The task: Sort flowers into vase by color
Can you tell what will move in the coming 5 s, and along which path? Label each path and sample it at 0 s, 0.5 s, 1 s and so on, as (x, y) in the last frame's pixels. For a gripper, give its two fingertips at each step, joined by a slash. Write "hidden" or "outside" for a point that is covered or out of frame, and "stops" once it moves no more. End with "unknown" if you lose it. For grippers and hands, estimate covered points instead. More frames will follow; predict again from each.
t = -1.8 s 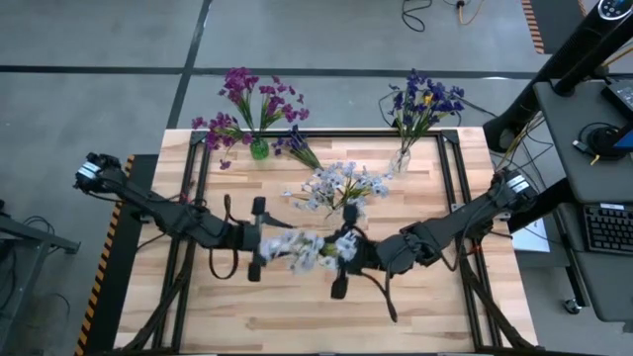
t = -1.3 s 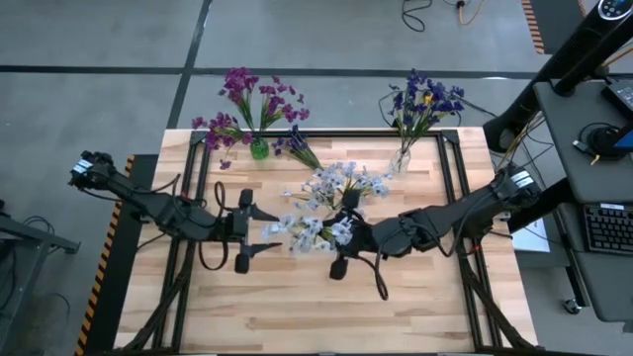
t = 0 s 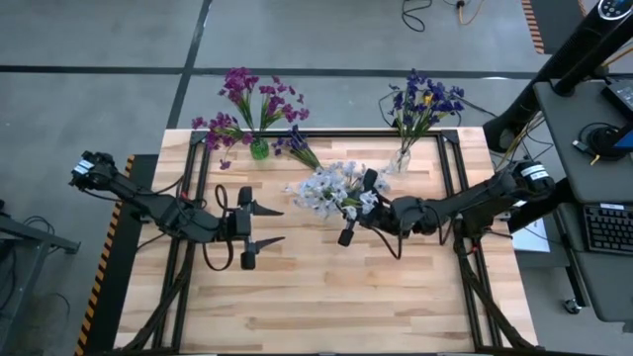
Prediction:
robot's right gripper: (323, 195)/(324, 194) (325, 191)/(325, 190) (326, 189)/(327, 186) (323, 192)/(330, 181) (323, 200)/(332, 184) (325, 197)/(334, 180) (328, 192)/(337, 175) (352, 167)/(364, 150) (386, 177)/(397, 164) (400, 197)/(410, 187) (373, 218)/(380, 206)

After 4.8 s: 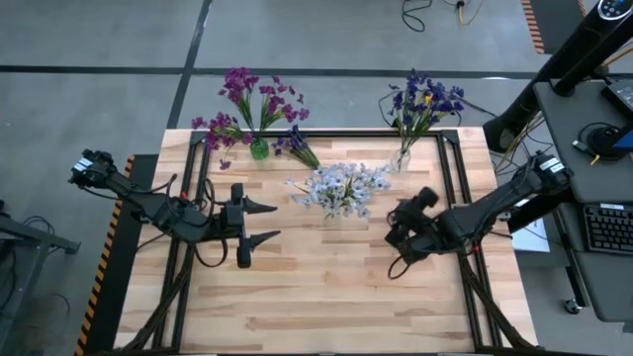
dark purple flower bunch: (306, 156) (306, 156) (306, 156) (306, 156) (306, 156) (306, 156) (306, 159) (307, 163) (321, 170) (339, 183) (348, 190)
robot's right gripper: (390, 211)/(399, 200) (367, 214)/(373, 203) (356, 205)/(361, 194) (348, 204)/(354, 193) (346, 202)/(352, 192) (346, 198)/(350, 192) (348, 196)/(348, 196) (349, 196)/(349, 196) (366, 199)/(366, 199) (391, 215)/(391, 215) (401, 233)/(401, 233)

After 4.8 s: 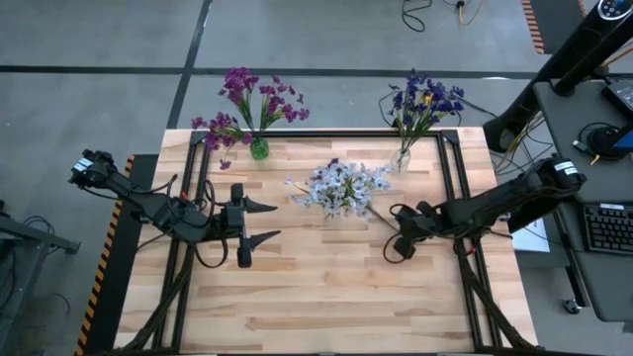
dark purple flower bunch: (348, 190) (348, 190) (348, 190) (348, 190) (352, 187) (356, 185) (361, 179) (370, 161) (380, 142) (381, 136) (377, 171)
robot's left gripper: (277, 210)/(280, 231) (277, 210)/(280, 231) (277, 210)/(280, 231) (277, 210)/(280, 231) (277, 210)/(280, 231) (277, 210)/(280, 231) (277, 210)/(280, 231) (278, 210)/(281, 231) (282, 211)/(285, 232) (282, 211)/(285, 232) (286, 221)/(286, 243)
robot's right gripper: (399, 232)/(399, 232) (400, 234)/(401, 232) (380, 224)/(385, 212) (358, 207)/(364, 194) (355, 208)/(360, 198) (359, 202)/(359, 201) (375, 191)/(376, 190) (389, 178)/(390, 178) (395, 161)/(396, 160) (398, 154)/(399, 153) (402, 183)/(402, 182)

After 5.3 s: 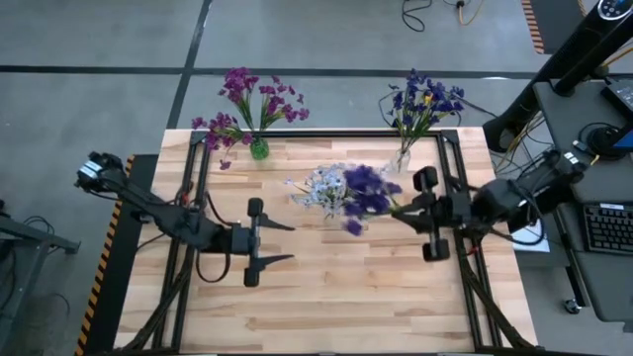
dark purple flower bunch: (374, 199) (372, 222) (368, 247) (348, 268) (346, 270) (340, 265) (339, 258) (347, 264) (351, 260) (354, 254) (357, 248)
robot's left gripper: (294, 231)/(293, 254) (304, 235)/(304, 259) (321, 246)/(321, 270) (342, 255)/(341, 278) (343, 259)/(341, 280) (343, 259)/(343, 265) (339, 251)/(339, 252) (335, 244)/(335, 245) stops
robot's right gripper: (391, 211)/(391, 210) (376, 233)/(375, 232) (360, 252)/(360, 251) (341, 272)/(341, 270) (336, 268)/(336, 266) (335, 267)/(335, 265) (332, 256)/(332, 250) (330, 253)/(335, 231) (339, 259)/(344, 234) (330, 254)/(335, 232) (327, 239)/(328, 234)

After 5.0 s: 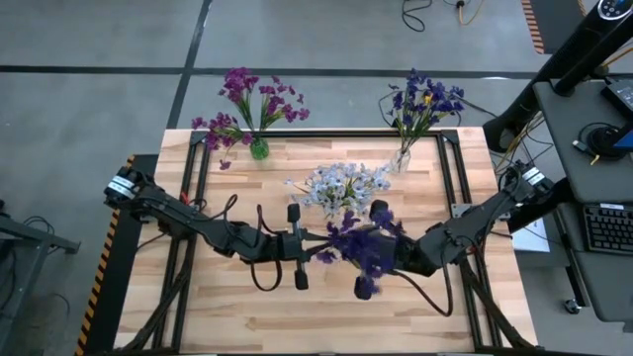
dark purple flower bunch: (357, 248) (356, 250) (397, 210) (413, 170) (429, 131) (437, 108) (436, 111) (430, 110) stops
robot's left gripper: (336, 242)/(336, 242) (335, 238)/(336, 247) (315, 243)/(314, 264) (290, 244)/(291, 265) (272, 239)/(276, 260) stops
robot's right gripper: (327, 239)/(328, 234) (328, 239)/(328, 238) (351, 208)/(351, 207) (388, 125)/(388, 125) (415, 112)/(416, 112) (419, 125)/(419, 125) (417, 124)/(417, 124) stops

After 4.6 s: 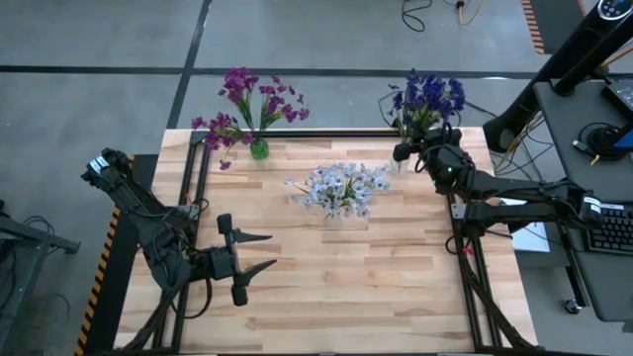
dark purple flower bunch: (429, 111) (430, 113) (431, 112) (432, 112) (430, 112) (428, 113) (423, 122) (420, 125) stops
robot's right gripper: (414, 121)/(414, 121) (414, 122)/(414, 122) (415, 121)/(415, 121) (417, 119)/(417, 119) (413, 121)/(413, 121) (412, 121)/(414, 121) (408, 123)/(418, 120) (405, 125)/(419, 121) (406, 123)/(423, 118) stops

